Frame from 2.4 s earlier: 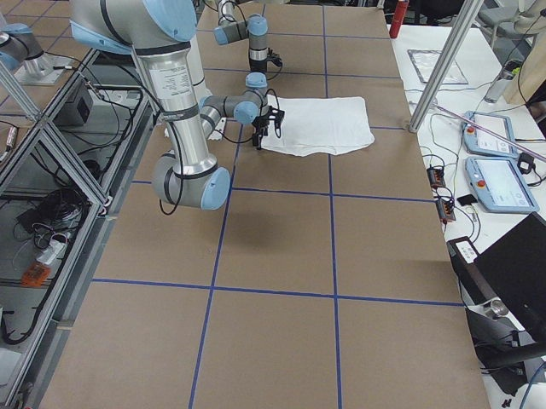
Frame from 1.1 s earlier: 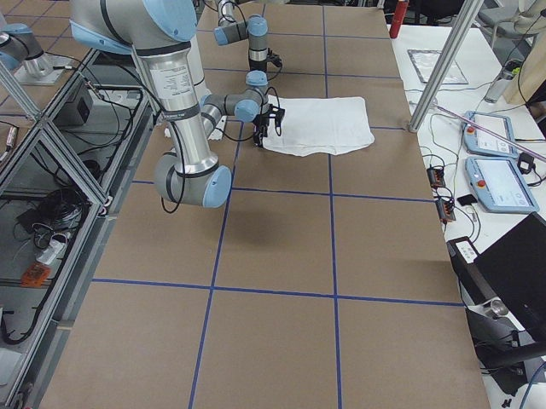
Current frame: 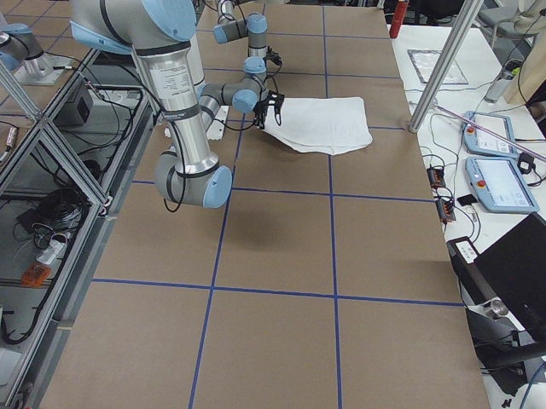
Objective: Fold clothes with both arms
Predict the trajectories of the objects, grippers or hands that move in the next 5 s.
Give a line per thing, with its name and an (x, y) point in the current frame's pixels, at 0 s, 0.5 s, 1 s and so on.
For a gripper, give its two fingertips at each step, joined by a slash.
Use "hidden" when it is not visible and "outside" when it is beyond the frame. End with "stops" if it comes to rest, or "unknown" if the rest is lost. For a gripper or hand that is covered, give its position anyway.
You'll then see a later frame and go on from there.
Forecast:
white cloth garment: (317, 124) (301, 122) (292, 121) (294, 121) (296, 121) (299, 121) (302, 121) stops
robot's left gripper: (258, 96)/(258, 96) (247, 84)/(247, 85) (236, 75)/(236, 75) (246, 75)/(246, 75) (270, 70)/(270, 70) (288, 71)/(288, 71) (304, 72)/(304, 73) (311, 81)/(312, 81) (313, 85)/(313, 85) (313, 85)/(315, 87) (315, 76)/(323, 82)
robot's right gripper: (263, 128)/(262, 129) (250, 119)/(250, 120) (237, 107)/(236, 109) (252, 110)/(251, 112) (274, 108)/(274, 110) (291, 106)/(290, 108) (302, 110)/(302, 111) (312, 113)/(311, 115) (315, 119)/(314, 120) (317, 119)/(314, 127) (320, 114)/(315, 128)

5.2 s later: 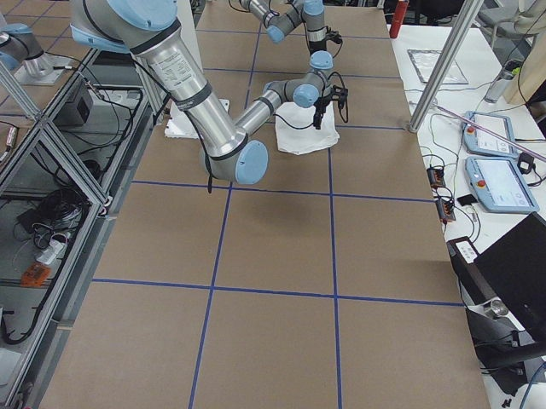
robot's left gripper: (317, 73)/(325, 80) (326, 53)/(330, 61) (330, 26)/(330, 35) (325, 6)/(323, 15) outside/(313, 1) outside/(311, 2) outside/(306, 4) outside/(304, 3) stops
robot's right gripper: (323, 114)/(318, 129) (342, 136)/(343, 152) (345, 174)/(351, 194) (335, 206)/(341, 230) (308, 242)/(315, 270) (301, 261)/(305, 291) (298, 262)/(298, 293) (295, 260)/(295, 290) (293, 260)/(292, 291) (289, 262)/(287, 293) (286, 263)/(284, 294)

